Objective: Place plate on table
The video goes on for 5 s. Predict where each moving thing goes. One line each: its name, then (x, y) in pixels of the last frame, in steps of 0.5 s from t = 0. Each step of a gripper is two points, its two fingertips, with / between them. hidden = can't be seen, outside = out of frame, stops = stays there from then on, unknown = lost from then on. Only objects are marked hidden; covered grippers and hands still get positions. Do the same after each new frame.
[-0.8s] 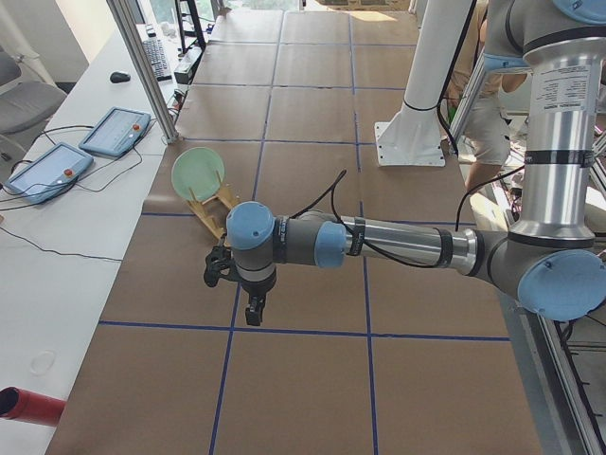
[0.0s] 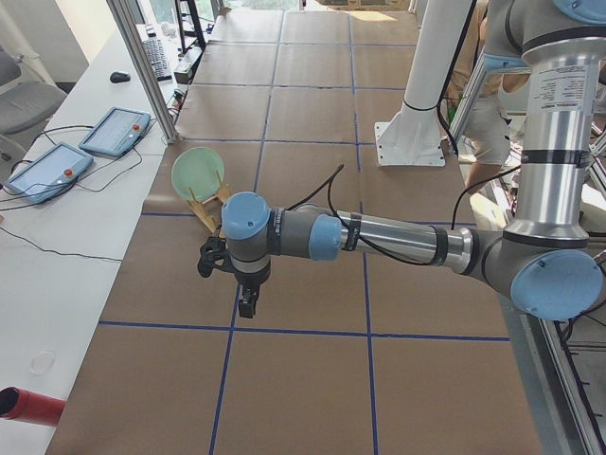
pale green plate: (198, 173) (198, 173) (198, 173) (198, 173) (198, 173) (198, 173) (196, 168) (194, 163) (191, 145) (211, 139) (243, 142)
black robot gripper: (245, 318)/(249, 304) (220, 271)/(225, 258) (195, 224)/(201, 211) (171, 178)/(177, 166) (177, 179)/(182, 171) (183, 179)/(186, 174) (182, 173)/(185, 168) (181, 166)/(184, 163) (178, 145)/(181, 143) (197, 133)/(200, 131) (229, 130)/(232, 128)

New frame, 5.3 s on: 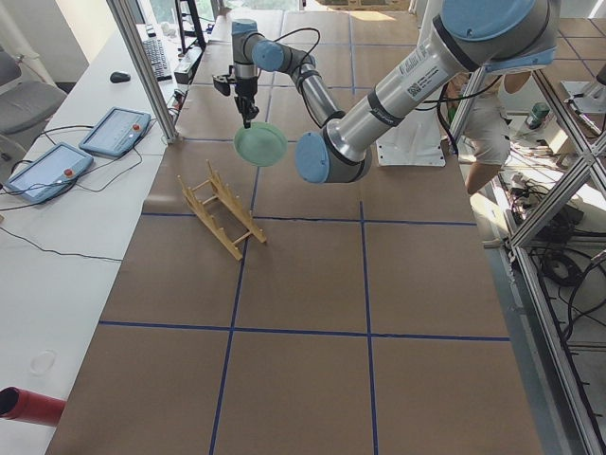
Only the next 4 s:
pale green plate: (260, 144) (276, 156) (292, 169) (303, 177) stops
black robot gripper: (246, 128)/(249, 127) (263, 141)/(267, 139) (281, 154)/(284, 152) (284, 162)/(288, 158) (257, 158)/(260, 151) (225, 229)/(241, 217) (224, 280)/(242, 266) (243, 315)/(255, 301) (263, 349)/(267, 336)

